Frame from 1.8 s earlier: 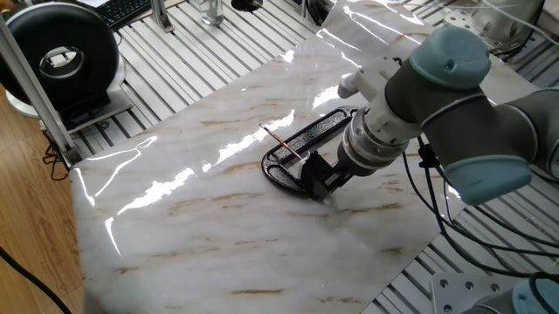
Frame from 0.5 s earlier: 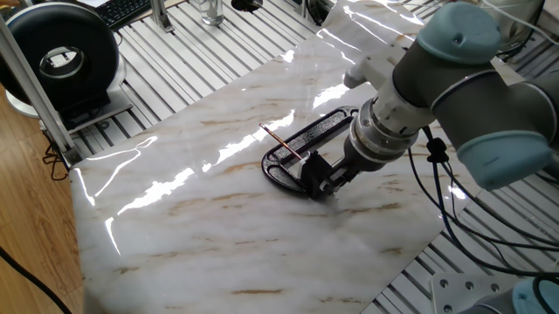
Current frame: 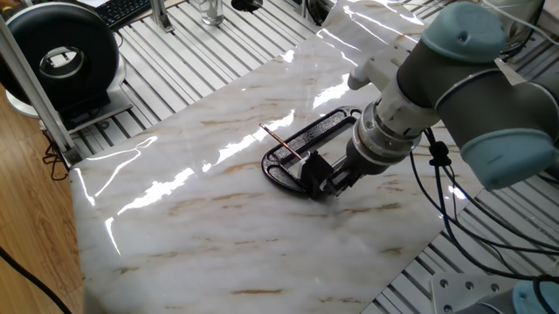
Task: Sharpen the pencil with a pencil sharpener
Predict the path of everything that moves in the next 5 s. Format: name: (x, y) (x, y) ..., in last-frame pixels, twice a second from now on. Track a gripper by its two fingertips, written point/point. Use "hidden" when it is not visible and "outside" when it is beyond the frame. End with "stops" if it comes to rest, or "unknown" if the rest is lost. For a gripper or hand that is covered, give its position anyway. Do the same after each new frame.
gripper: (333, 193)/(347, 184) (332, 195)/(345, 186) (330, 194)/(343, 185) (329, 194)/(341, 184) (329, 193)/(341, 183) (333, 194)/(345, 185) (331, 195)/(343, 186) (329, 196)/(341, 186) (328, 195)/(338, 186) stops

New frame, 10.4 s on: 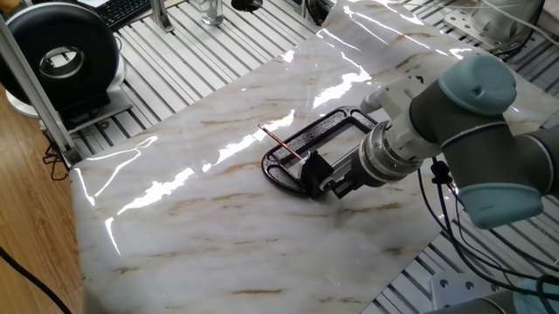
gripper: (338, 192)/(340, 191) (334, 197)/(345, 188) (332, 201)/(346, 190) (330, 202)/(344, 191) (330, 200)/(343, 190) (331, 202)/(345, 191) (335, 205)/(349, 194) (334, 208)/(347, 199) (335, 207)/(344, 201) (337, 205)/(342, 202) (339, 204)/(343, 201)

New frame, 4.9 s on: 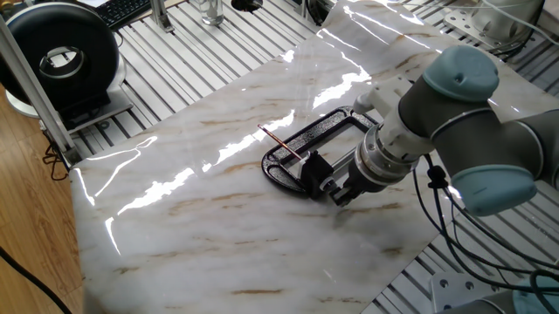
gripper: (338, 204)/(342, 202) (341, 203)/(344, 201) (337, 206)/(347, 199) (333, 208)/(343, 202) (332, 206)/(342, 199) (333, 203)/(343, 196) (331, 200)/(341, 193) (332, 197)/(338, 193) (333, 194)/(337, 192) (336, 192)/(338, 191) (339, 189)/(341, 189)

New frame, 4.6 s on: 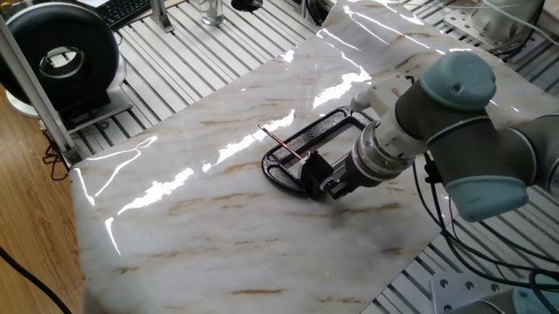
black pencil sharpener: (316, 174) (315, 174) (315, 174) (312, 172) (307, 170) (307, 169) (306, 169) (305, 169) (304, 169) (302, 168) (300, 168)
red pencil: (281, 142) (280, 142) (280, 141) (279, 140) (279, 136) (278, 136) (277, 136) (275, 135) (274, 135) (273, 133) (272, 131)
gripper: (337, 192)/(338, 191) (340, 189)/(341, 188) (340, 187)/(340, 186) (339, 182)/(339, 182) (336, 178)/(337, 178) (336, 175)/(336, 175) (331, 174)/(332, 174) (324, 177)/(325, 176) (315, 179)/(316, 178) (309, 179)/(309, 179) (297, 184)/(298, 184)

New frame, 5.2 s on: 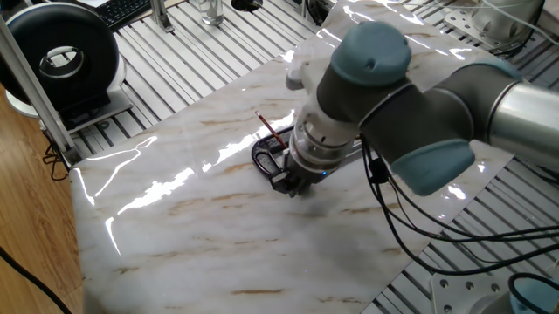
gripper: (291, 188)/(291, 188) (292, 192)/(292, 192) (298, 193)/(298, 193) (304, 194)/(308, 192) (298, 198)/(309, 193) (302, 199)/(313, 194) (313, 199)/(322, 194) (334, 192)/(336, 191) (336, 181)/(338, 180) (329, 172)/(332, 170) (344, 157)/(346, 156)

